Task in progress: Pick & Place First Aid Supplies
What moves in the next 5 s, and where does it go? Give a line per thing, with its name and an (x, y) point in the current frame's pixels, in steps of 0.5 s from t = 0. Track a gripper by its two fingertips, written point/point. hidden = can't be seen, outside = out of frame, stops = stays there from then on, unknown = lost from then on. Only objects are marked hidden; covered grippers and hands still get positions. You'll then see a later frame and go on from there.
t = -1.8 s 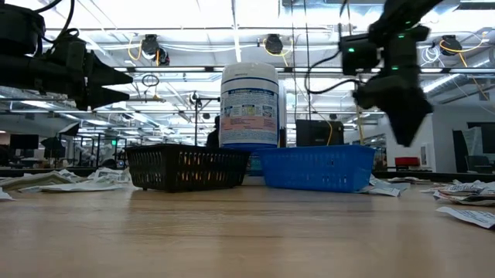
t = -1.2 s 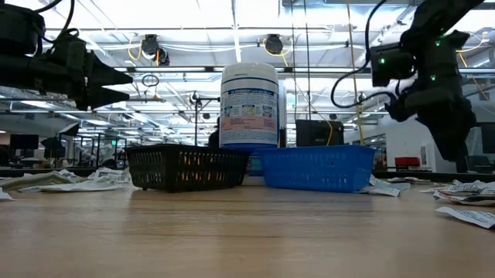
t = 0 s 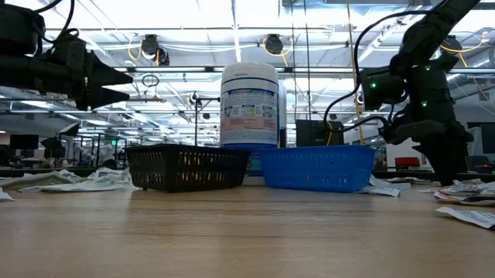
white and orange packet: (455, 183) (446, 148) (417, 125) (347, 127) (310, 134) hidden hidden hidden hidden hidden hidden
robot's right gripper: (447, 180)/(447, 180) (435, 142)/(435, 142) (418, 118)/(418, 118) (342, 123)/(342, 123) (301, 122)/(301, 122) (291, 152)/(291, 152) (287, 163)/(290, 163) (287, 159)/(294, 158) (303, 140)/(311, 140) (322, 135)/(332, 133) (338, 127)/(349, 125)

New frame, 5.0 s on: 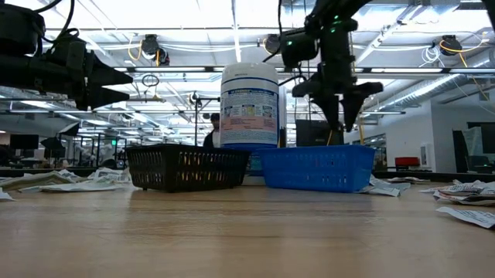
white and orange packet: (463, 189) (463, 189) (463, 189) (463, 189) (464, 188) (462, 184) (459, 161) (453, 171) (447, 180) (442, 187) (437, 178)
white and orange packet: (450, 192) (450, 192) (450, 192) (450, 192) (452, 192) (452, 189) (453, 168) (450, 177) (447, 185) (444, 192) (444, 192)
robot's right gripper: (338, 127)/(349, 125) (376, 119)/(388, 117) (411, 131)/(421, 129) (433, 171)/(443, 169) (431, 185)/(440, 184) (434, 181)/(435, 181) (424, 159)/(425, 159) (411, 171)/(413, 171) (405, 173)/(408, 173) (408, 173)/(410, 174) (411, 173)/(411, 173)

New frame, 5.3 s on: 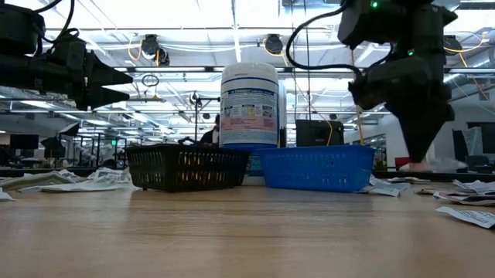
white and orange packet: (433, 166) (439, 122) (378, 118) (323, 123) (299, 131) hidden hidden hidden hidden hidden hidden
robot's right gripper: (411, 154)/(411, 154) (418, 113)/(418, 113) (366, 109)/(366, 109) (313, 117)/(313, 117) (292, 136)/(292, 136) (281, 155)/(282, 155) (277, 151)/(286, 151) (294, 134)/(299, 135) (321, 131)/(324, 132) (370, 126)/(370, 128) (403, 118)/(400, 122)

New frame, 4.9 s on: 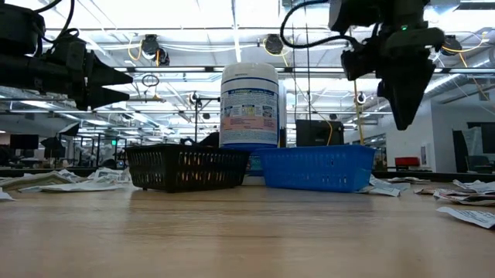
white and orange packet: (443, 192) (443, 192) (443, 192) (444, 192) (447, 191) (449, 150) (435, 110) (389, 117) (342, 124) (296, 131) hidden
robot's right gripper: (401, 119)/(398, 122) (426, 138)/(421, 141) (447, 172)/(439, 172) (449, 187)/(444, 185) (449, 182)/(449, 182) (449, 142)/(449, 142) (438, 104)/(438, 104) (401, 123)/(401, 123) (342, 130)/(342, 130) (301, 128)/(301, 128) (294, 147)/(294, 147)

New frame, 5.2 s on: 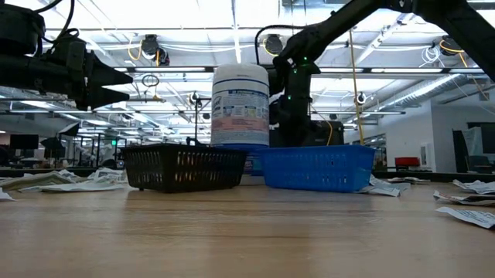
white and orange packet: (467, 198) (467, 198) (467, 198) (467, 198) (467, 198) (467, 198) (467, 198) (467, 198) (465, 199) (481, 198) (479, 181)
robot's right gripper: (290, 155)/(291, 155) (288, 155)/(294, 154) (314, 131)/(320, 131) (348, 131)/(357, 131) (350, 123)/(363, 123) (384, 108)/(401, 109) (434, 103)/(456, 103) (455, 165)/(481, 166) (471, 199)/outside (485, 203)/(486, 203) (459, 170)/(459, 170)

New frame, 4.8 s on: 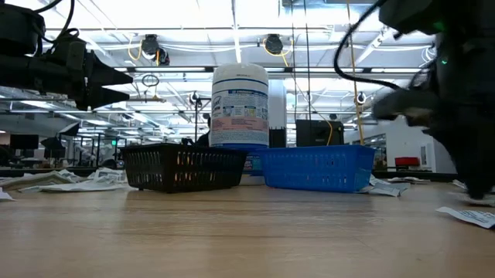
white and orange packet: (478, 198) (480, 156) (476, 133) (408, 116) (335, 124) hidden hidden hidden hidden hidden hidden
robot's right gripper: (471, 187)/(471, 187) (458, 148)/(458, 148) (456, 127)/(456, 127) (398, 113)/(398, 113) (334, 121)/(334, 121) (296, 133)/(296, 133) (285, 154)/(285, 154) (284, 151)/(292, 152) (305, 138)/(313, 139) (348, 133)/(357, 134) (359, 127)/(364, 129)

